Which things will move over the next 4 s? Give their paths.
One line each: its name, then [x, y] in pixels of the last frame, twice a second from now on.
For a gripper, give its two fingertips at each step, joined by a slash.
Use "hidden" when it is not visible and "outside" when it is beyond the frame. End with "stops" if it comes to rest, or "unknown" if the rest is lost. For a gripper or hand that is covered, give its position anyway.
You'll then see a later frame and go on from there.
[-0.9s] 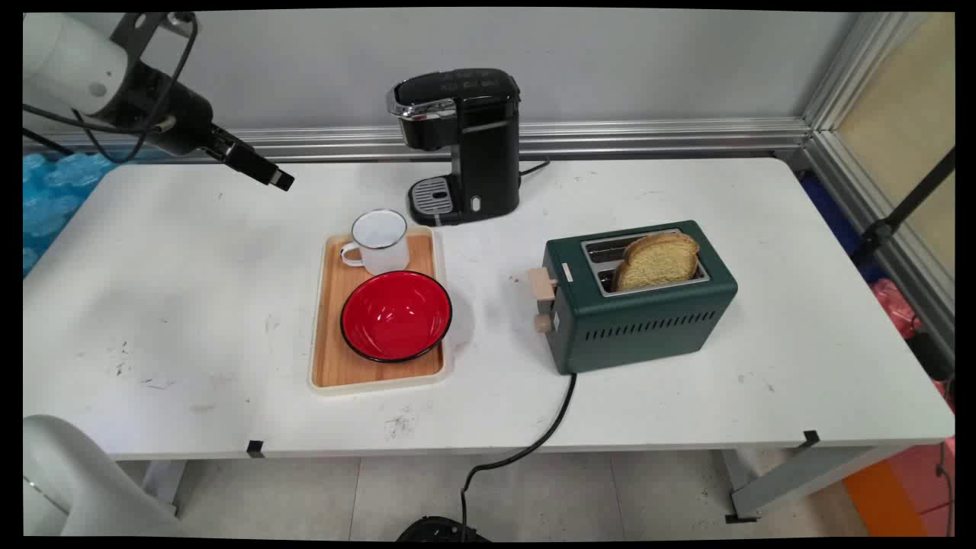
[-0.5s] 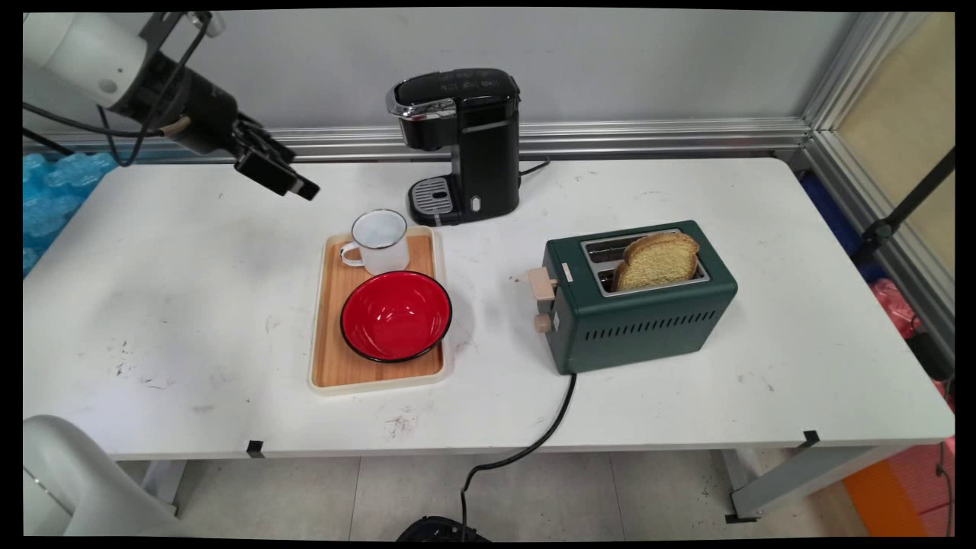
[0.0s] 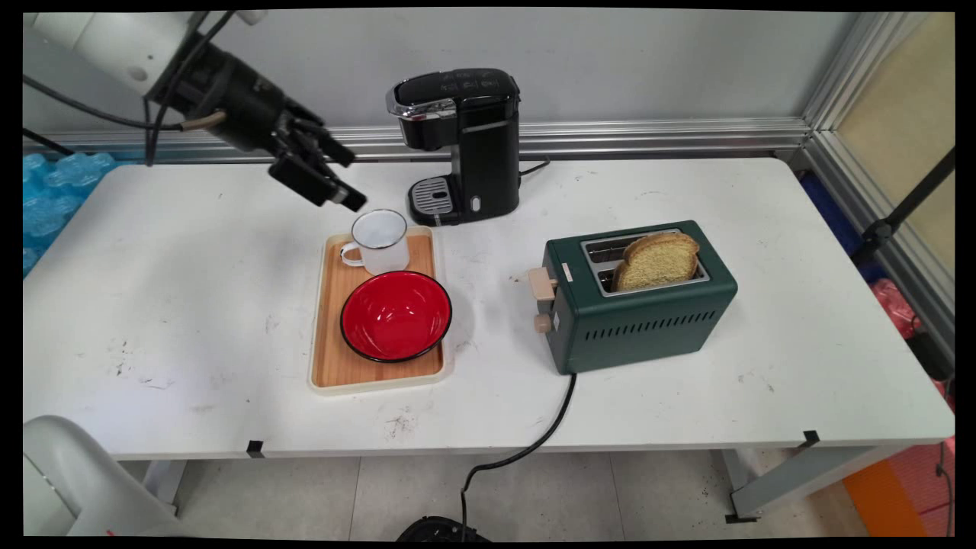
slice of bread: [656, 265] [656, 265] [656, 265] [656, 265] [656, 265] [655, 268] [652, 275] [651, 281] [651, 285]
beige toaster lever: [540, 284] [540, 284] [540, 284] [540, 284] [540, 284] [540, 288] [540, 297] [539, 306] [538, 311]
black robot gripper: [361, 204]/[351, 160] [409, 222]/[406, 170] [472, 241]/[465, 186] [517, 250]/[515, 218] [535, 261]/[538, 251] [540, 279]/[541, 271] [541, 292]/[543, 285] [541, 301]/[543, 293] [541, 305]/[543, 297]

